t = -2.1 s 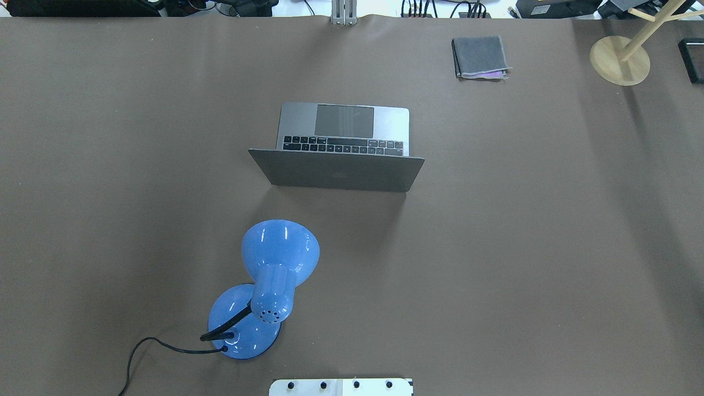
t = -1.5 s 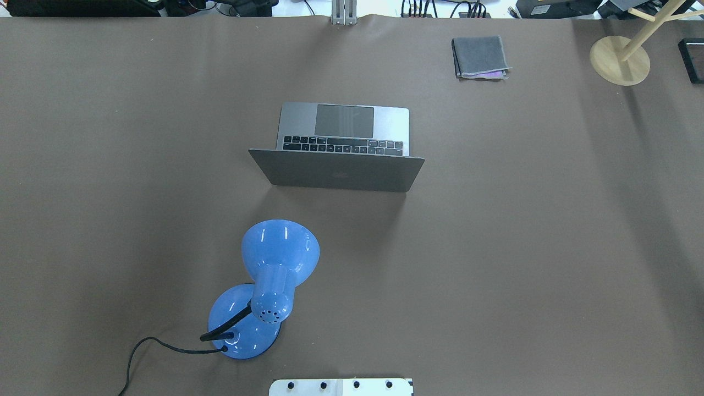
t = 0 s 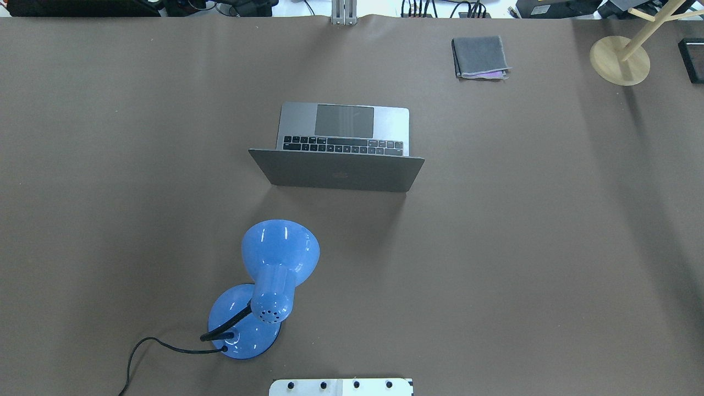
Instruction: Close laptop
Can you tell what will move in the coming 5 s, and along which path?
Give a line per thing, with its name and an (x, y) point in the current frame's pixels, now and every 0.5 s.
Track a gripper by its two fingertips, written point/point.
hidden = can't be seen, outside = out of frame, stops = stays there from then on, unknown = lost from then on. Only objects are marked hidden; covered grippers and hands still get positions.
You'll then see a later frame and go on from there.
robot's left gripper: outside outside outside outside (10, 89)/(31, 99) (115, 138)/(117, 138) (197, 177)/(197, 177) (243, 201)/(243, 201) (260, 203)/(260, 203) (265, 199)/(265, 199) (269, 183)/(269, 183)
robot's right gripper: outside outside outside (696, 140)/outside (624, 157)/(642, 161) (589, 178)/(589, 178) (516, 206)/(516, 206) (463, 227)/(463, 227) (439, 220)/(439, 220) (418, 200)/(418, 200) (410, 192)/(410, 192)

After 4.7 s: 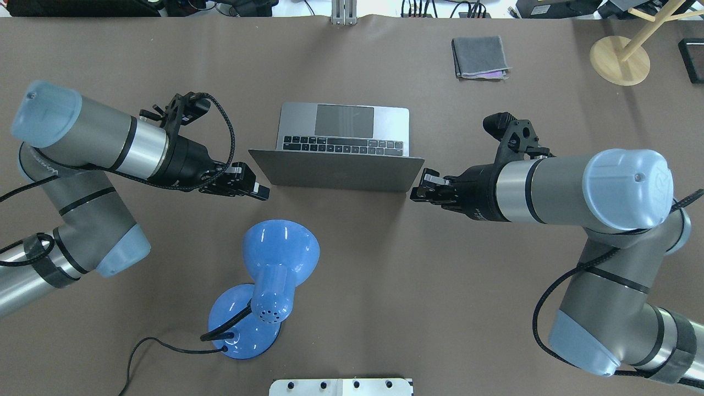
robot's left gripper: (267, 195)/(267, 195) (269, 175)/(269, 175) (265, 155)/(265, 155) (262, 148)/(262, 148) (266, 141)/(266, 141) (274, 128)/(274, 128) (280, 114)/(280, 114) (288, 100)/(288, 100) (290, 95)/(290, 95) (264, 87)/(271, 85) (148, 78)/(182, 78)
robot's right gripper: (413, 195)/(413, 195) (406, 190)/(406, 190) (406, 178)/(406, 178) (410, 158)/(410, 158) (412, 145)/(412, 145) (414, 137)/(414, 137) (417, 133)/(417, 133) (414, 129)/(414, 129) (414, 118)/(414, 118) (449, 105)/(449, 105) (520, 103)/(528, 104)

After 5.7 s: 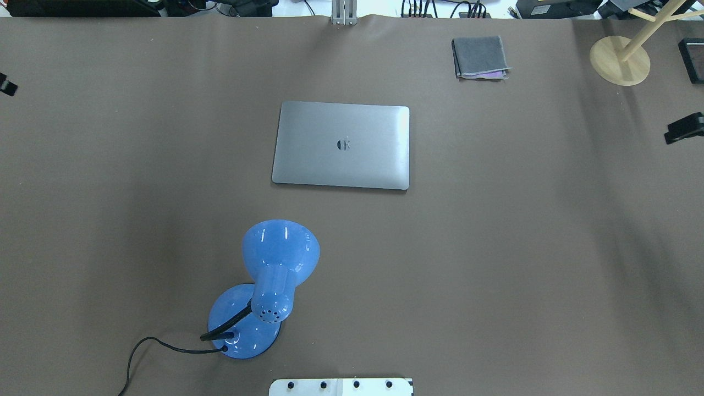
robot's left gripper: outside/(10, 90) outside outside outside stops
robot's right gripper: (667, 138)/outside outside outside outside stops

